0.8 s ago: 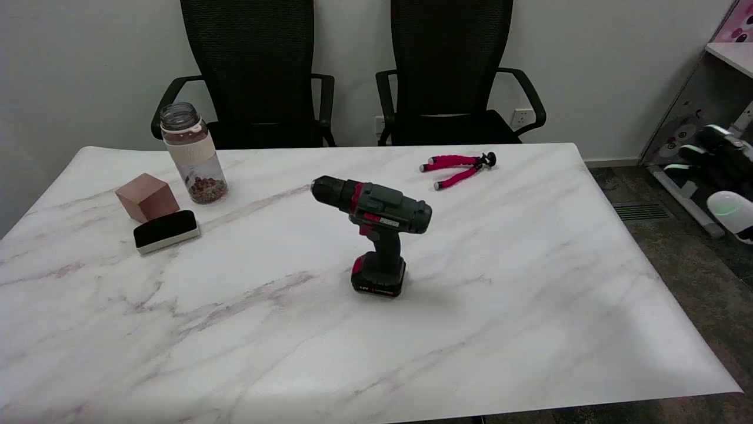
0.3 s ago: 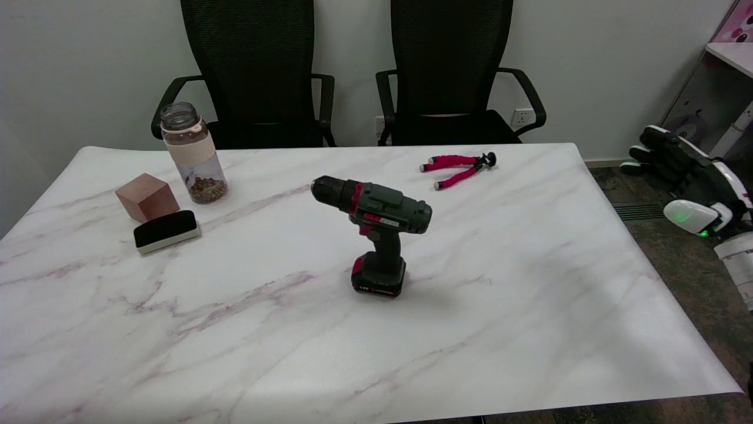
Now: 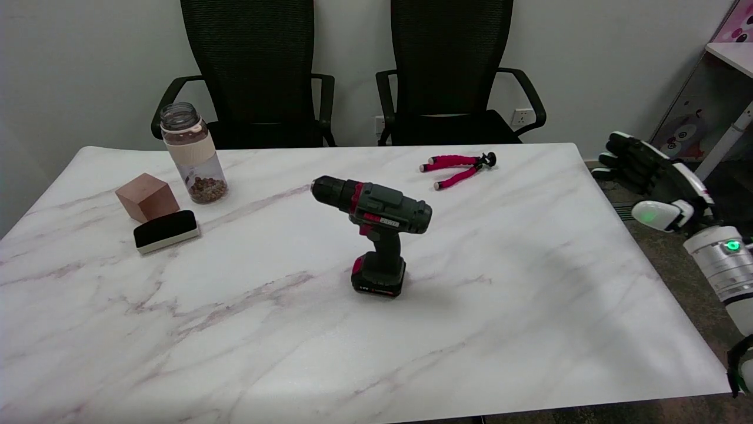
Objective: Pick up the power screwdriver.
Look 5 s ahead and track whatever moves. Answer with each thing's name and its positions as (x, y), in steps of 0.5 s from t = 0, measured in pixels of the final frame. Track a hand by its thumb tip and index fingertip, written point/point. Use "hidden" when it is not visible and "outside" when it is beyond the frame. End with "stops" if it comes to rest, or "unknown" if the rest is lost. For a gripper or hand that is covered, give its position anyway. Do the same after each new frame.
black and white robot hand: (634, 212)/(611, 137) (559, 224)/(535, 162) (489, 244)/(461, 179) (439, 257)/(408, 187) (416, 262)/(387, 186) (402, 264)/(383, 184) (387, 261)/(379, 182) (376, 258)/(374, 185) (366, 256)/(368, 188) (358, 247)/(362, 207) (362, 236)/(366, 216)

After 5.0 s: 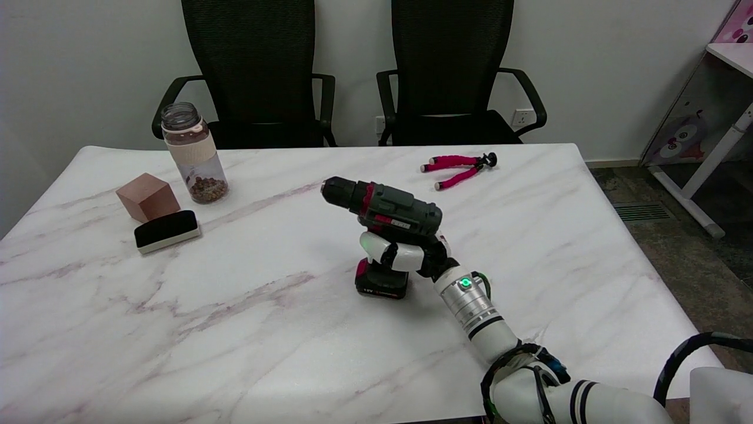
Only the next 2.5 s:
dark green and red power screwdriver: (384, 231) (387, 226) (390, 224) (391, 221) (386, 218) (376, 206)
black and white robot hand: (362, 237)/(366, 217) (364, 232)/(367, 213) (361, 226)/(368, 211) (360, 221)/(369, 208) (362, 218)/(364, 205) (349, 202)/(354, 191)

